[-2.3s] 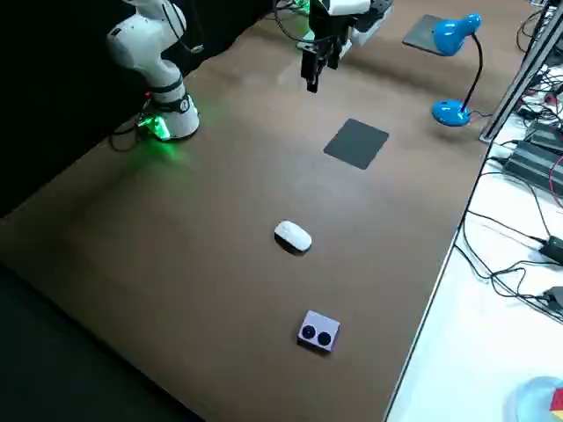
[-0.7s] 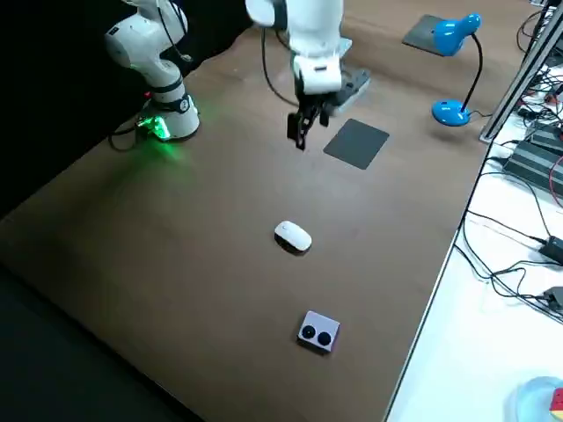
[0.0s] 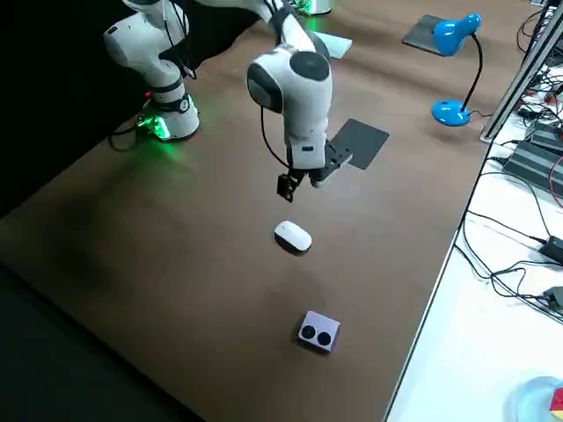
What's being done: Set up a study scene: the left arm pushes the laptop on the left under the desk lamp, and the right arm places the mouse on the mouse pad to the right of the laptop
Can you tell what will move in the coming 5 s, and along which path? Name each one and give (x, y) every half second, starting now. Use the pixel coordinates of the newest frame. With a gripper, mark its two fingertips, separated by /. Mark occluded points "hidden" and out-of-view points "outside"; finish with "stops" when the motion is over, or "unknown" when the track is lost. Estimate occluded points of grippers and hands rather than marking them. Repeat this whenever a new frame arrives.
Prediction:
white computer mouse: (293, 236) (293, 236) (293, 236) (293, 236) (293, 236) (293, 236) (293, 236) (297, 232) (316, 207) (340, 174) (355, 154)
silver laptop: (435, 35) (435, 35) (435, 35) (435, 35) (435, 35) (433, 39) (432, 43) (429, 48) (416, 62) (407, 72) (397, 82)
left gripper: (289, 201)/(311, 178) (289, 222)/(309, 199) (288, 233)/(306, 211) (286, 240)/(304, 218) (284, 247)/(302, 225) (285, 247)/(300, 227) (286, 246)/(299, 229) (291, 241)/(302, 225) (311, 218)/(322, 201) (336, 185)/(346, 168) (352, 164)/(361, 148)
right gripper: outside (449, 10)/(469, 14) (446, 12)/(466, 16) (441, 15)/(462, 20) (436, 18)/(457, 23) (435, 22)/(456, 27) (434, 25)/(456, 30) (431, 30)/(453, 36) (421, 41)/(442, 47) (411, 50)/(433, 56) (401, 59)/(423, 65)

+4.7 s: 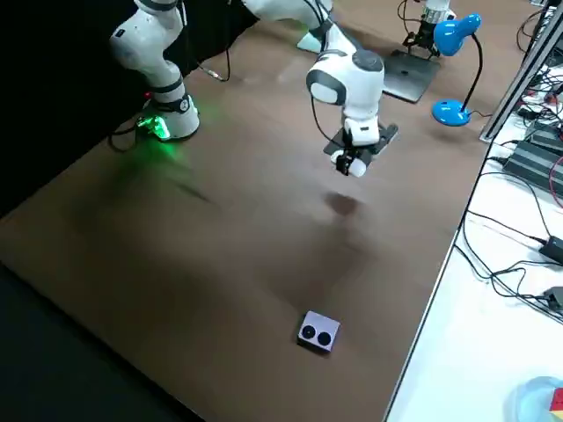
white computer mouse: (348, 164) (358, 150) (359, 143) stops
silver laptop: (404, 76) (394, 85) (388, 91) (386, 94) stops
left gripper: (345, 174)/(355, 157) (356, 160)/(364, 143) (357, 153)/(365, 136) (354, 151)/(363, 135) (354, 148)/(365, 131) (358, 141)/(370, 122) (354, 128)/(368, 108) (338, 108)/(355, 88) (323, 87)/(341, 67) (315, 75)/(335, 55) (315, 73)/(337, 52)
right gripper: (408, 53)/(429, 59) (398, 62)/(419, 68) (392, 67)/(413, 73) (389, 69)/(411, 76) (395, 63)/(416, 69) (411, 46)/(433, 51) (421, 35)/(442, 40) outside outside outside outside

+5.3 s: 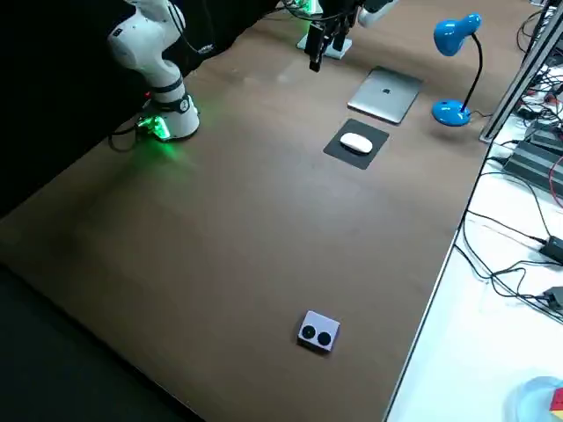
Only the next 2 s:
left gripper: (315, 71)/(338, 50) (316, 72)/(339, 51) (320, 72)/(343, 51) (323, 73)/(347, 51) (326, 73)/(350, 51)

